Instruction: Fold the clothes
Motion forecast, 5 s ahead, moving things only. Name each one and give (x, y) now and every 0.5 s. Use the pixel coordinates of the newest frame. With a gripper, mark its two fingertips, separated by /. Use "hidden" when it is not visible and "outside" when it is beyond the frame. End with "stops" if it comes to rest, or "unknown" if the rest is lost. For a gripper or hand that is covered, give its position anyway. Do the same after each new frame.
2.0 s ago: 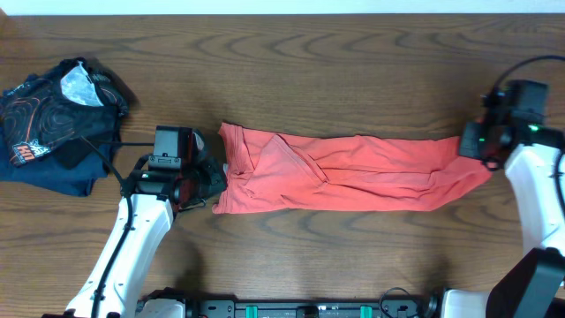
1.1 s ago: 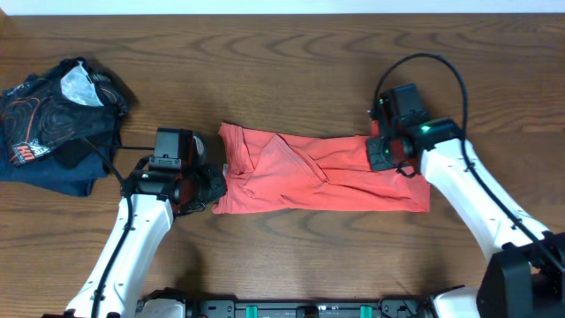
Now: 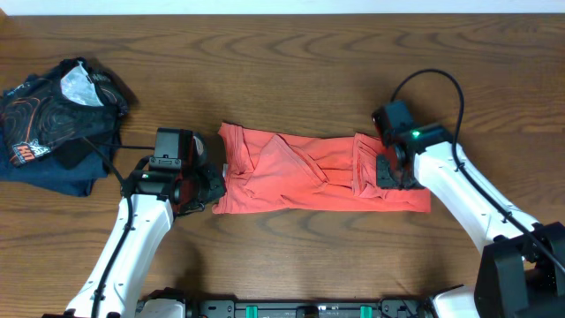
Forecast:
red t-shirt: (323, 171) (323, 171) (323, 171) (323, 171) (323, 171) (323, 171) (323, 171) (323, 171) (323, 171) (326, 173) (291, 172)
robot's left gripper: (215, 188)/(224, 184) (215, 188)/(224, 184) (215, 188)/(224, 184) (214, 188)/(224, 184) (214, 188)/(224, 184) (214, 189)/(224, 185) (214, 189)/(224, 185) (208, 188)/(231, 179) (225, 180)/(248, 173) (248, 169)/(255, 167) (220, 178)/(221, 177)
robot's right gripper: (390, 180)/(407, 180) (387, 181)/(389, 181) (333, 187)/(348, 183) (353, 173)/(365, 170) (373, 166)/(380, 165) (349, 182)/(357, 180) (372, 198)/(382, 197) (375, 200)/(389, 200) (377, 170)/(399, 169) (377, 170)/(399, 170) (397, 167)/(419, 169)

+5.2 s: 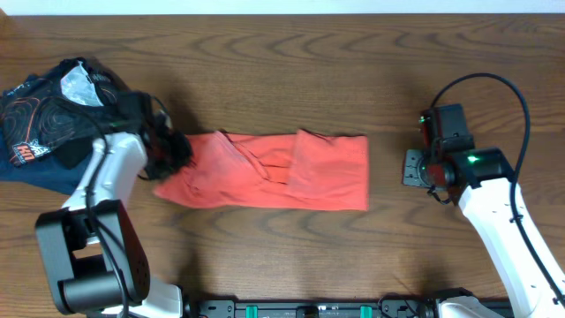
red t-shirt: (266, 170) (292, 170) (306, 170) (308, 170) stops
robot's left gripper: (186, 159)/(187, 158) (266, 150)/(267, 150) (330, 160)/(331, 160) (342, 149)/(358, 150) (296, 124)/(314, 125) (239, 140)/(259, 136) (261, 169)/(280, 166) (263, 171)/(282, 169) stops
robot's right gripper: (408, 168)/(431, 172) (418, 170)/(440, 174) (418, 174)/(441, 179) (417, 175)/(440, 180) (386, 159)/(408, 159) (323, 156)/(344, 146) (369, 140)/(393, 142) (346, 148)/(370, 144) (309, 189)/(330, 181) (369, 194)/(375, 192) (343, 191)/(355, 189)

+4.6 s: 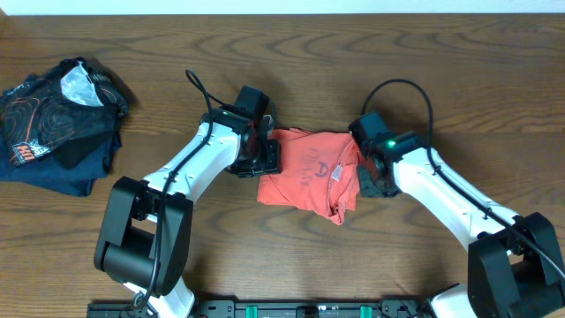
robot's left gripper: (262, 171)/(281, 169) (261, 173)/(281, 172) (261, 173)/(281, 171) (261, 173)/(281, 171) (261, 173)/(281, 172) (261, 173)/(281, 172) (261, 174)/(280, 172) (261, 185)/(274, 184) (254, 137)/(272, 137) (265, 135)/(281, 135) (273, 188)/(274, 188)
robot's right gripper: (378, 186)/(384, 185) (334, 196)/(346, 194) (320, 208)/(332, 204) (313, 215)/(327, 208) (303, 220)/(321, 208) (329, 208)/(329, 208) (374, 184)/(374, 184) (383, 159)/(386, 159) (400, 164)/(408, 166) (362, 191)/(372, 192) (367, 169)/(377, 170)

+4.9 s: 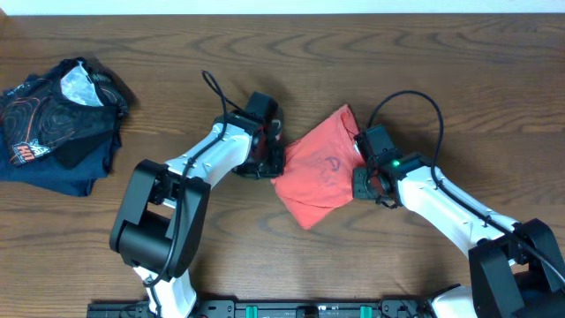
red t-shirt: (321, 167) (314, 176) (311, 180) (312, 183) (312, 186) (275, 162) (174, 114) (96, 100) (69, 108) (65, 110) (65, 110)
robot's left gripper: (274, 178)/(275, 178) (266, 214)/(267, 214) (240, 148)/(277, 150) (271, 135)/(300, 139) (306, 158)/(309, 158) (269, 140)/(270, 139) (151, 84)/(153, 83) (43, 72)/(45, 71) outside/(5, 111) outside (144, 72)/(183, 61)
robot's right gripper: (363, 182)/(373, 183) (376, 154)/(390, 154) (377, 167)/(395, 168) (377, 173)/(395, 173) (378, 175)/(395, 175) (378, 177)/(396, 176) (379, 178)/(396, 178) (381, 183)/(398, 182) (381, 186)/(398, 186) (371, 183)/(404, 183) (349, 162)/(388, 162)

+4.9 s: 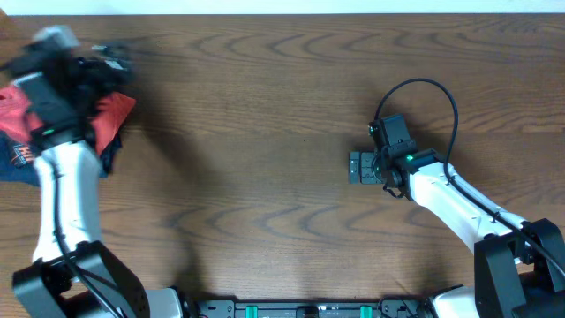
robot's left gripper: (110, 66)/(144, 50) (204, 136)/(245, 140) (180, 162)/(227, 167) (155, 184)/(209, 193) (154, 184)/(208, 193) (154, 184)/(208, 193) (155, 184)/(208, 193) (155, 184)/(208, 193) (155, 184)/(208, 193) (154, 185)/(208, 193) (146, 206)/(197, 210)
robot's right gripper: (351, 165)/(391, 165) (371, 140)/(411, 146) (419, 159)/(466, 172) (425, 187)/(475, 198) (424, 201)/(473, 212) (431, 204)/(481, 216) (429, 177)/(480, 180) (413, 177)/(462, 175) stops

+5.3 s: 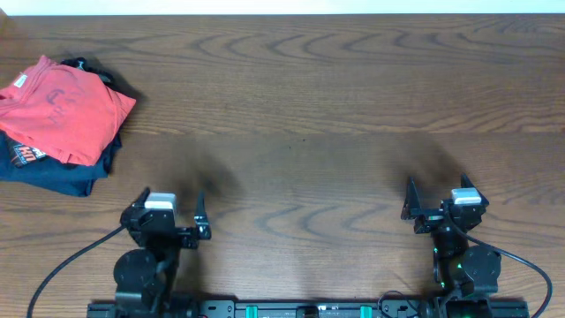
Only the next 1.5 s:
robot's left gripper: (151, 188)/(201, 190) (151, 175)/(200, 175) (154, 179)/(202, 180) (154, 179)/(202, 180)

